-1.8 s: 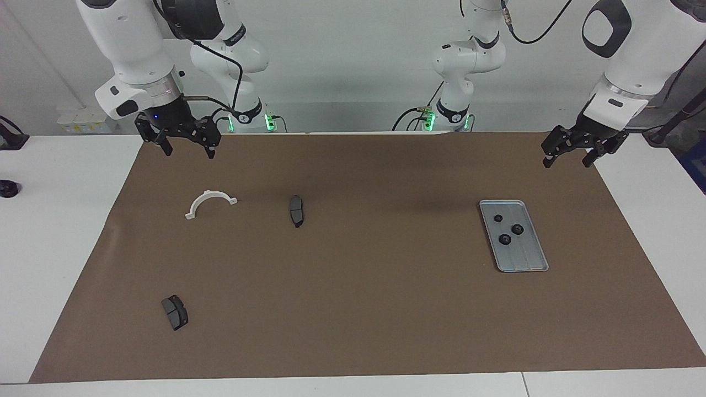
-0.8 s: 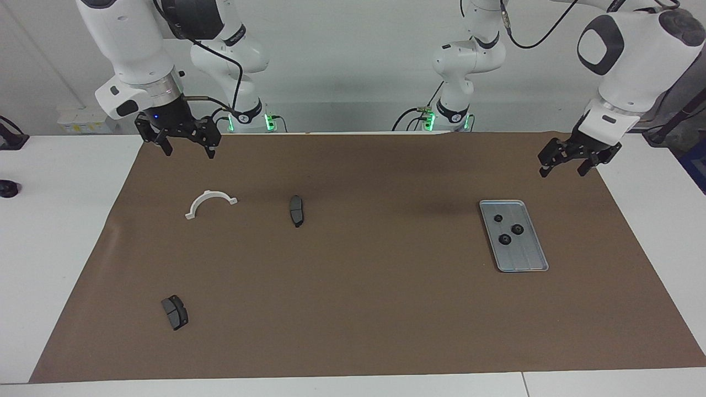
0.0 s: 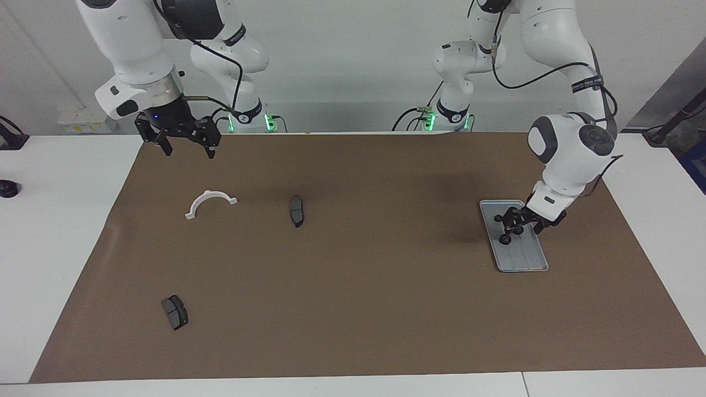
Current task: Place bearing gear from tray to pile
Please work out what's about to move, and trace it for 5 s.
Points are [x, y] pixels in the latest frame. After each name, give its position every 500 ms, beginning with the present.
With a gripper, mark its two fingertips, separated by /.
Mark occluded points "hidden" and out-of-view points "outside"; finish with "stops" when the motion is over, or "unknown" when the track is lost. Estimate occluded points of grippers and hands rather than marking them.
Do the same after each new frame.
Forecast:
black bearing gear: [504, 239] [504, 239] [504, 239] [503, 241] [474, 242] [401, 233] [361, 230] [354, 230] stops
robot's left gripper: [509, 233]/[537, 232] [496, 241]/[515, 241] [496, 240]/[511, 240] [499, 241]/[510, 241] [476, 245]/[487, 245] [389, 234]/[400, 233] [347, 225]/[361, 227] [371, 240]/[402, 240] [465, 243]/[494, 236] [509, 235]/[535, 228] [512, 235]/[533, 230]
robot's right gripper: [170, 153]/[210, 155] [170, 153]/[210, 155] [170, 153]/[210, 155] [170, 153]/[210, 155] [171, 153]/[210, 155] [173, 152]/[212, 155] [182, 154]/[222, 155] [219, 167]/[258, 165] [278, 196]/[313, 194] [317, 224]/[349, 222] [340, 237]/[370, 237]

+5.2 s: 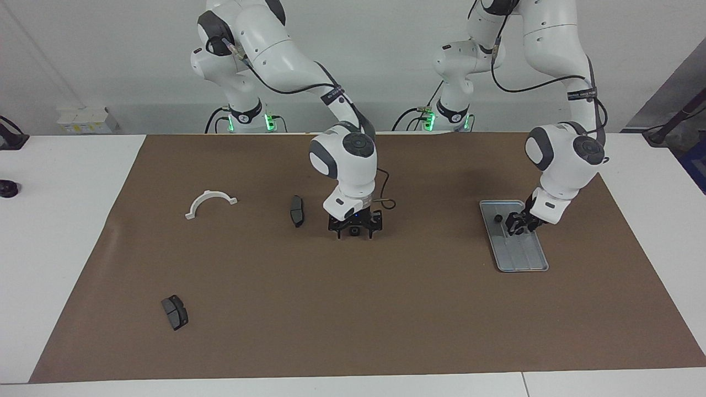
black bearing gear: [354, 230] [354, 230] [352, 231] [299, 241] [239, 243] [205, 250] [200, 252] stops
black bearing gear: [517, 229] [517, 229] [517, 229] [517, 233] [425, 229] [368, 222] [352, 224] stops
robot's left gripper: [511, 235]/[530, 231] [510, 235]/[526, 232] [513, 235]/[523, 233] [512, 240]/[522, 238] [417, 236]/[428, 234] [348, 222]/[361, 223] [358, 233]/[387, 232] [452, 243]/[481, 236] [495, 231]/[522, 227] [491, 220]/[514, 217] [493, 223]/[507, 221]
robot's right gripper: [340, 237]/[369, 237] [348, 237]/[363, 237] [347, 237]/[357, 237] [292, 248]/[302, 249] [237, 248]/[248, 248] [192, 255]/[202, 255] [185, 256]/[207, 257] [216, 244]/[249, 244] [293, 225]/[324, 225] [333, 221]/[363, 222] [340, 227]/[364, 229]

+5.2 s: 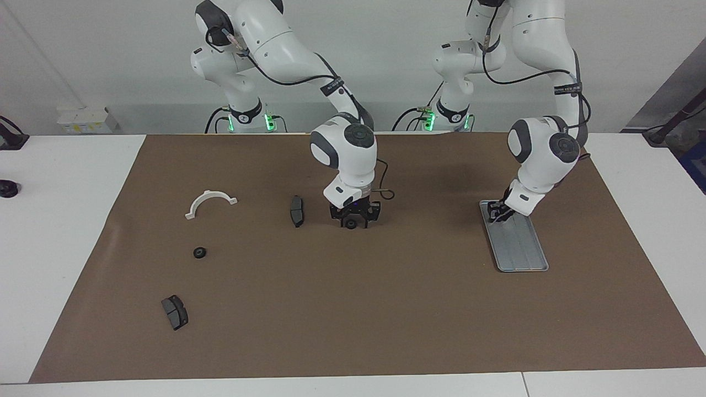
black bearing gear: [351, 224] [351, 226] [305, 228] [272, 230] [261, 234] stops
small black bearing gear: [498, 218] [498, 218] [485, 226] [412, 228] [367, 230] [360, 232] [360, 232] [360, 232] [360, 232] [360, 232] [341, 245]
robot's left gripper: [492, 222]/[505, 220] [495, 221]/[502, 220] [492, 230]/[499, 229] [404, 230]/[412, 229] [351, 229]/[363, 229] [397, 244]/[426, 241] [484, 198]/[516, 191] [529, 160]/[564, 155] [530, 163]/[565, 158] stops
robot's right gripper: [343, 225]/[365, 227] [345, 227]/[356, 228] [297, 229]/[308, 230] [262, 231]/[273, 232] [251, 231]/[269, 232] [248, 227]/[280, 227] [293, 220]/[325, 219] [322, 225]/[353, 223] [341, 228]/[370, 226] [353, 230]/[368, 230] [343, 241]/[350, 242]

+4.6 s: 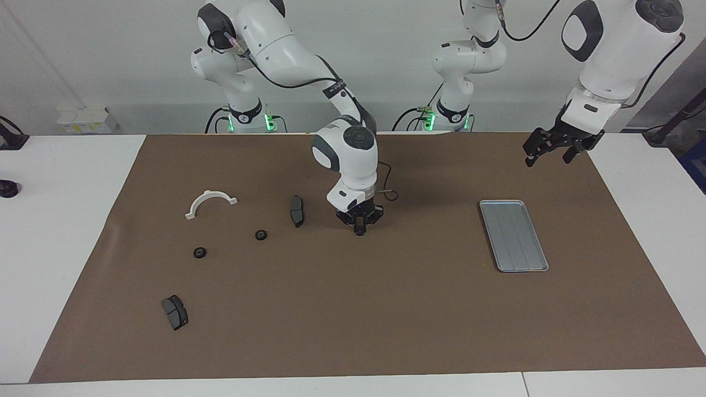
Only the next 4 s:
small black bearing gear: [360, 232] [335, 249] [271, 274] [236, 283] stops
robot's right gripper: [355, 231]/[364, 231] [331, 248]/[338, 248] [267, 271]/[275, 271] [232, 280]/[240, 280] [212, 272]/[243, 275] [193, 215]/[229, 221] [180, 171]/[219, 178] [177, 155]/[218, 156] [178, 155]/[219, 155]

